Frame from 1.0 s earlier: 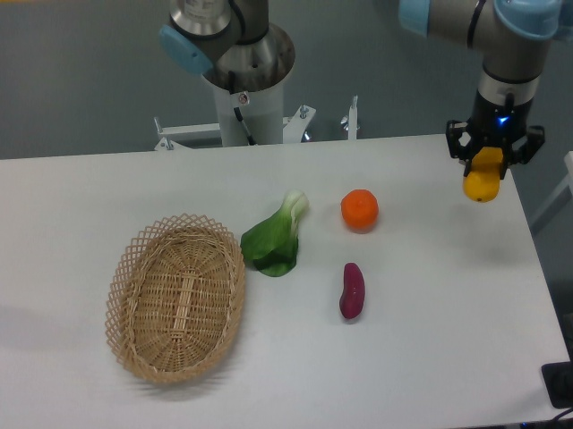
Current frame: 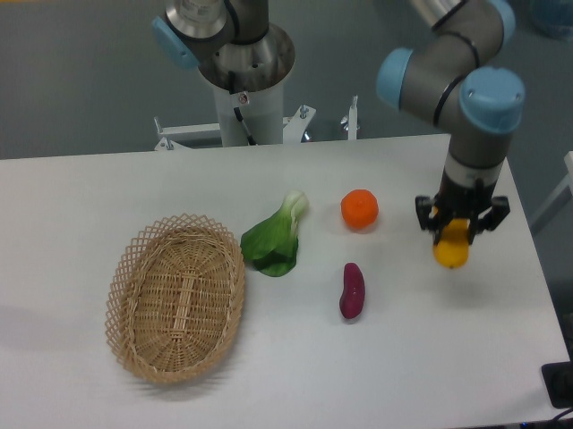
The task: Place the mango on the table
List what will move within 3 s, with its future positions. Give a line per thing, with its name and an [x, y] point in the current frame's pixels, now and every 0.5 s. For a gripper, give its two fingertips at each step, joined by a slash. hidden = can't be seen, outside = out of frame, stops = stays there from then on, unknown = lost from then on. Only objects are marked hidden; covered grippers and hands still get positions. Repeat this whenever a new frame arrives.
yellow mango: [453, 238] [434, 271] [415, 304] [401, 331] [402, 336] stops
gripper: [461, 242]/[439, 241] [435, 299]/[412, 299] [418, 335]/[395, 335] [418, 338]/[388, 337] [448, 334]/[394, 334] [524, 257]/[464, 255] [568, 167]/[511, 153]

